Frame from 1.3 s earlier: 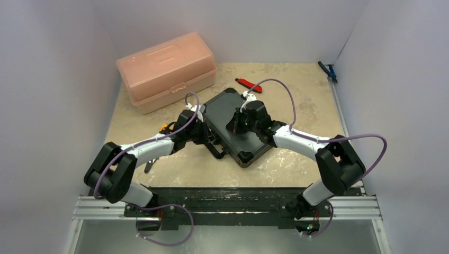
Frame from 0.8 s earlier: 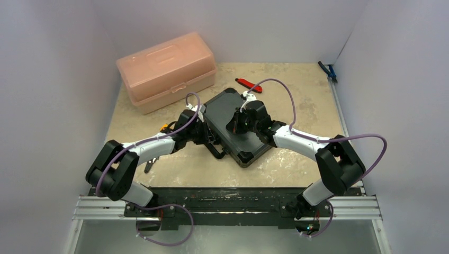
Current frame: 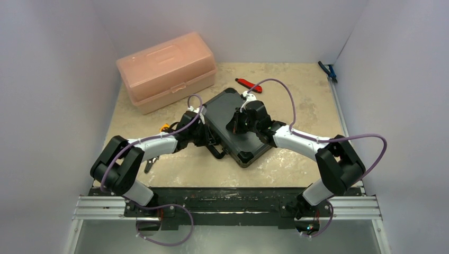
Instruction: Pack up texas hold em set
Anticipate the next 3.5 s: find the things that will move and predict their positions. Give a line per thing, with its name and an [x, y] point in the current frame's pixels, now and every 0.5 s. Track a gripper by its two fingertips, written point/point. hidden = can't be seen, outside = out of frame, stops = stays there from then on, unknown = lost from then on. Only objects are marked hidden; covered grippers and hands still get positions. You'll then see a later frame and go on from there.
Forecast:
robot's left gripper: [216, 142]/[216, 142] [215, 142]/[215, 142] [214, 142]/[214, 142] [207, 139]/[212, 138] [194, 133]/[204, 133] [173, 134]/[191, 135] [146, 133]/[168, 133] [137, 137]/[160, 137]
robot's right gripper: [227, 128]/[227, 128] [227, 128]/[227, 128] [227, 128]/[227, 128] [229, 130]/[229, 130] [233, 135]/[236, 134] [232, 126]/[248, 120] [246, 120]/[263, 114] [249, 116]/[266, 114]

